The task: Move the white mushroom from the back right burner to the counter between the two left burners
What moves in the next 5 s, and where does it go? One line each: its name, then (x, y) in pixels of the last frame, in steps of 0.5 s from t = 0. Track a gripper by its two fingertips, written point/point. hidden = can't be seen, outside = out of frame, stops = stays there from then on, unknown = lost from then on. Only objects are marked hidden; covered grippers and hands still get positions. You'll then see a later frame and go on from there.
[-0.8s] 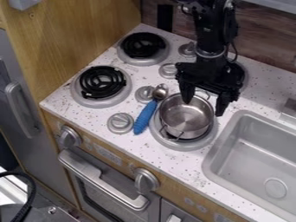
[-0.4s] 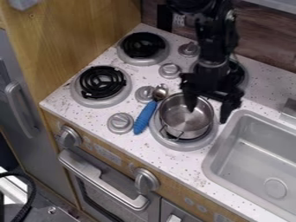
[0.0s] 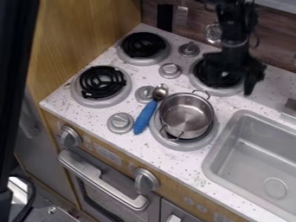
black robot gripper: (213, 84)/(247, 95) (211, 80)/(242, 88) (209, 75)/(238, 82) (207, 70)/(233, 75) (198, 63)/(218, 66) (187, 54)/(200, 56) (178, 50)/(187, 51) (173, 54)/(182, 55) (183, 59)/(197, 60) (198, 64)/(216, 67) (212, 69)/(227, 71)

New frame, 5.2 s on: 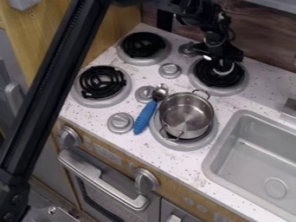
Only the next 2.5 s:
white toy mushroom: (223, 68) (220, 68) (179, 63) (163, 67) (148, 70) (148, 70)
black robot gripper: (217, 70)/(227, 70) (215, 70)/(224, 71) (175, 65)/(183, 65) (156, 69)/(169, 70) (137, 73)/(155, 74) (129, 67)/(154, 71)

